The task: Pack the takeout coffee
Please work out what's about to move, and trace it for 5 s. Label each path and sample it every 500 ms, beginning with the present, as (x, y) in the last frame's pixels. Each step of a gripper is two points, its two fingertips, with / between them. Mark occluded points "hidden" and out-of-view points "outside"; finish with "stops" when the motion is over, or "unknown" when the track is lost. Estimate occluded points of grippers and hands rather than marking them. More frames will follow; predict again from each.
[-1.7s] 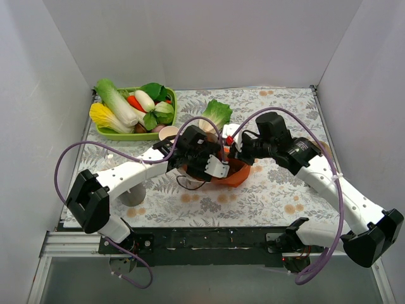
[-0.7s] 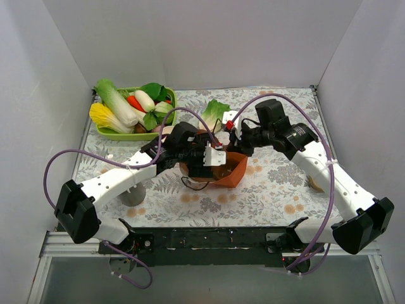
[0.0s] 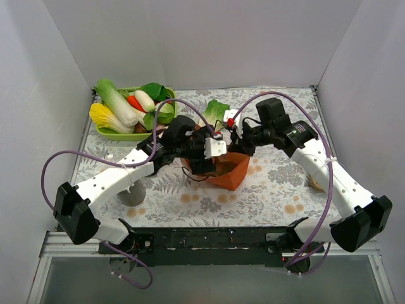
orange paper bag: (216, 166) (217, 166) (218, 166) (220, 168) (223, 169) (224, 169) (224, 169) (221, 169) (217, 170) (212, 174) (217, 186)
coffee cup with black lid: hidden hidden hidden hidden hidden hidden hidden hidden hidden (202, 174) (205, 186)
robot's left gripper: (212, 142)/(213, 167) (208, 145)/(206, 165) (207, 147)/(205, 163) (210, 142)/(208, 156) (213, 139)/(213, 152) (213, 137)/(214, 156) (208, 132)/(212, 156) (206, 119)/(217, 143) (198, 116)/(215, 136) (180, 73)/(206, 88) (178, 92)/(201, 106)
robot's right gripper: (229, 149)/(229, 149) (229, 150)/(229, 150) (228, 152)/(228, 152) (228, 157)/(228, 157) (230, 159)/(230, 159) (232, 158)/(232, 158) (232, 158)/(232, 158) (233, 158)/(233, 158) (233, 158)/(233, 158) (230, 165)/(230, 165) (235, 175)/(235, 175)

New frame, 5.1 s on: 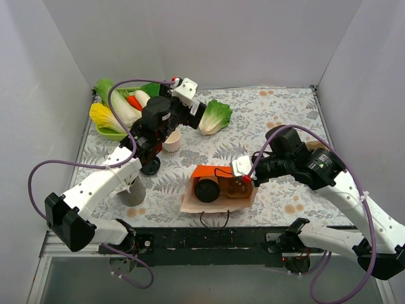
orange paper bag: (219, 189) (228, 176) (228, 172) stops
coffee cup with black lid: (207, 189) (215, 176) (215, 170) (216, 169) hidden hidden (215, 169) stops
robot's left gripper: (178, 93)/(202, 107) (183, 101)/(205, 113) (176, 101)/(199, 113) (170, 98)/(193, 112) (159, 95)/(183, 109) (159, 97)/(183, 109) (127, 103)/(151, 115) (119, 146)/(134, 154) (112, 146)/(125, 151) (114, 145)/(123, 149) (115, 152)/(120, 154)
robot's right gripper: (236, 175)/(236, 175) (240, 165)/(240, 165) (241, 150)/(245, 125) (226, 140)/(226, 140) (220, 158)/(220, 158) (213, 145)/(213, 145) (221, 129)/(225, 115) (216, 139)/(219, 124) (221, 144)/(225, 128) (221, 148)/(225, 133) (220, 148)/(224, 133)

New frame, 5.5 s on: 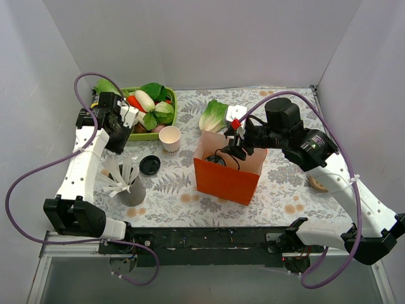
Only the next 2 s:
white wrapped straw: (123, 177) (123, 177) (119, 139) (148, 115) (179, 114)
robot's left gripper: (114, 151)/(119, 153) (114, 155)/(116, 156) (114, 115)/(115, 115) (110, 72)/(111, 73) (153, 92)/(154, 92)
robot's right gripper: (220, 149)/(224, 134) (220, 150)/(223, 135) (219, 147)/(223, 131) (234, 103)/(248, 86) (253, 86)/(271, 72)

